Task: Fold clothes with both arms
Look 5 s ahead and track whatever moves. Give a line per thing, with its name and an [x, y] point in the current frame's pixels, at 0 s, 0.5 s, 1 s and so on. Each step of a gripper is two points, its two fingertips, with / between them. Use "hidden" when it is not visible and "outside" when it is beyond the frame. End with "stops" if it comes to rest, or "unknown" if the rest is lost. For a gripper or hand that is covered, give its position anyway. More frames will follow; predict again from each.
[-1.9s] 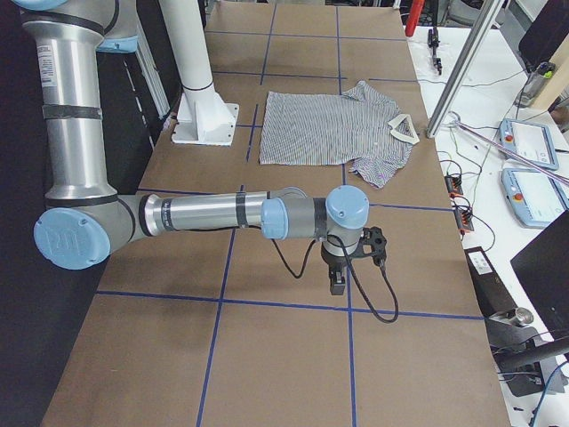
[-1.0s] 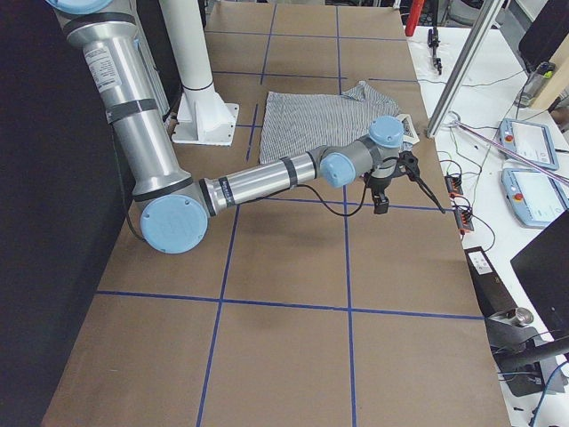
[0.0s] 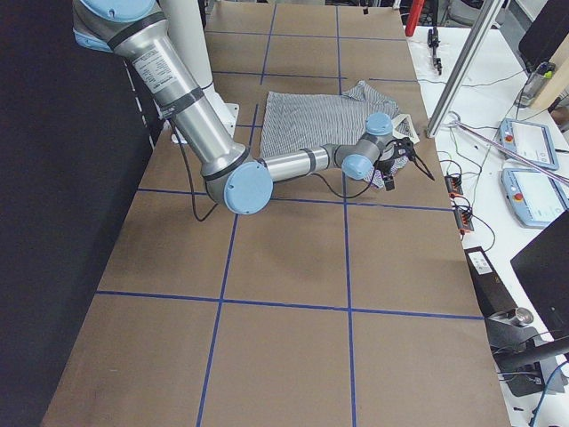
robot's left gripper: [369, 10]/[365, 17] [370, 10]/[366, 17] [370, 10]/[366, 17] [370, 10]/[366, 17] [370, 10]/[366, 16] [371, 9]/[366, 16] [371, 9]/[366, 15] [372, 8]/[367, 15] [376, 15]/[373, 22] [367, 49]/[371, 56] [367, 70]/[372, 79]
robot's right gripper: [382, 171]/[389, 189] [377, 176]/[383, 192] [375, 179]/[381, 194] [374, 180]/[379, 194] [377, 183]/[378, 183] [373, 160]/[374, 160] [380, 137]/[380, 138] [379, 137]/[381, 139] [372, 115]/[377, 129] [365, 108]/[367, 125] [367, 123]/[367, 140]

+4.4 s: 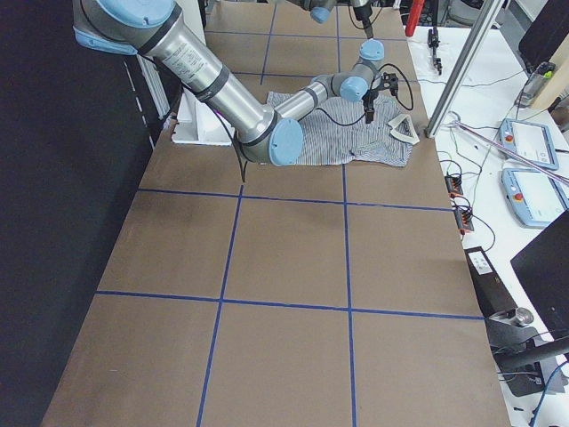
robot's left gripper: [370, 39]/[372, 47] [367, 66]/[372, 75] [364, 76]/[369, 85] [362, 80]/[366, 89] [363, 83]/[365, 89] [363, 87]/[363, 87] [370, 84]/[370, 84] [380, 96]/[380, 96] [376, 104]/[379, 108] [369, 92]/[375, 99] [345, 72]/[347, 80]
robot's right gripper: [366, 106]/[368, 123] [367, 120]/[367, 137] [367, 125]/[367, 142] [367, 126]/[367, 143] [367, 127]/[367, 144] [367, 128]/[368, 145] [367, 125]/[367, 143] [363, 125]/[364, 143] [362, 129]/[363, 147] [354, 130]/[355, 148] [320, 137]/[318, 154]

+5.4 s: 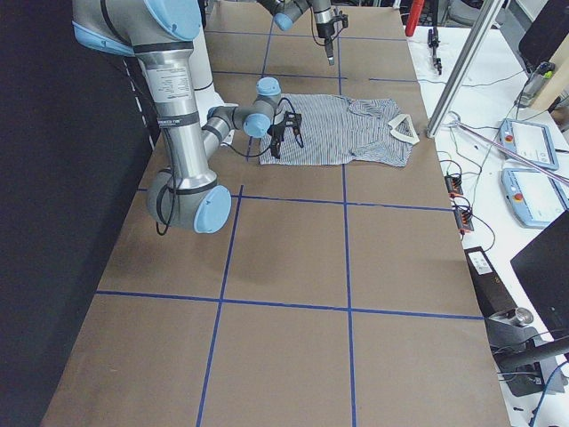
robot's left gripper: [331, 60]/[332, 67] [331, 58]/[332, 64] [331, 58]/[332, 64] [331, 58]/[332, 64] [331, 59]/[332, 65] [304, 67]/[308, 72] [274, 82]/[280, 90] [272, 89]/[279, 98] [272, 90]/[279, 99] [273, 91]/[278, 99] [275, 95]/[276, 97]
robot's right gripper: [283, 142]/[279, 158] [270, 147]/[266, 162] [268, 152]/[265, 167] [267, 159]/[266, 164] [267, 159]/[267, 159] [267, 149]/[267, 150] [267, 142]/[267, 142] stops

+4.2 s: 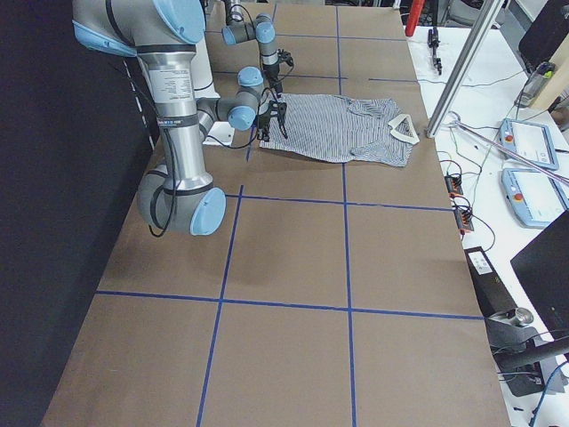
robot's left gripper: [272, 90]/[278, 99] [274, 94]/[277, 98] [274, 95]/[276, 97] [272, 90]/[276, 96] [272, 91]/[275, 96] [270, 92]/[273, 97] [271, 93]/[272, 96] [271, 93]/[271, 93] [270, 88]/[270, 88] [268, 85]/[268, 86] [247, 71]/[247, 71]
robot's right gripper: [268, 141]/[267, 141] [268, 141]/[268, 142] [269, 141]/[269, 142] [269, 141]/[269, 141] [269, 141]/[269, 141] [270, 140]/[270, 140] [270, 140]/[270, 140] [271, 140]/[270, 141] [270, 140]/[270, 140] [266, 137]/[266, 137] [245, 135]/[245, 135]

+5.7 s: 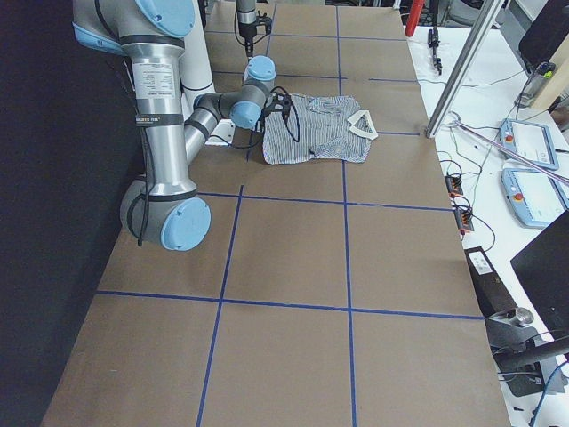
striped polo shirt: [317, 128] [322, 128] [327, 127] [330, 126] stops
robot's left gripper: [252, 64]/[252, 64] [290, 63]/[290, 63] [313, 71]/[313, 71] [334, 78]/[334, 78] [340, 85]/[340, 85] [342, 85]/[342, 85] [347, 81]/[347, 81] [349, 80]/[349, 80] [349, 80]/[350, 82] [348, 76]/[351, 84] [347, 74]/[351, 83]
robot's right gripper: [261, 131]/[261, 131] [303, 134]/[303, 134] [338, 140]/[338, 140] [353, 148]/[353, 149] [362, 151]/[362, 151] [369, 154]/[369, 154] [369, 151]/[369, 151] [368, 149]/[368, 149] [368, 146]/[368, 149] [361, 139]/[362, 153] [332, 134]/[329, 152]

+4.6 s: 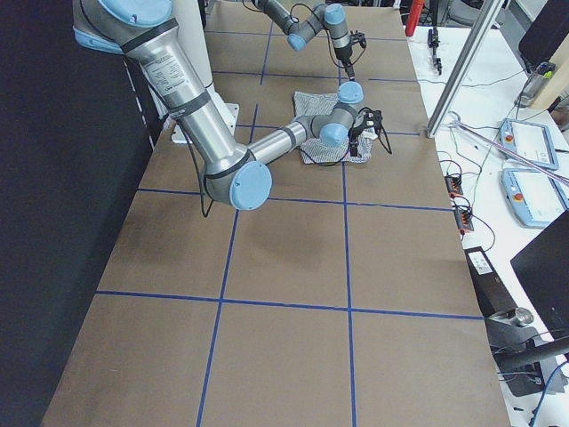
striped polo shirt: [333, 128] [333, 128] [333, 128] [333, 128] [333, 128] [330, 129] [319, 134] [291, 147] [286, 151] [282, 155] [282, 155]
robot's left gripper: [347, 74]/[351, 84] [346, 74]/[350, 84] [345, 75]/[349, 83] [344, 74]/[348, 83] [344, 73]/[348, 82] [343, 73]/[348, 82] [343, 73]/[347, 82] [341, 74]/[345, 82] [336, 75]/[341, 83] [300, 84]/[306, 92] [270, 100]/[277, 110]
robot's right gripper: [355, 138]/[355, 155] [324, 136]/[320, 153] [314, 144]/[310, 160] [312, 150]/[308, 166] [310, 156]/[308, 164] [308, 159]/[307, 159] [290, 159]/[289, 159] [246, 166]/[246, 167] [235, 161]/[232, 169] [260, 138]/[254, 154] [280, 121]/[274, 139]

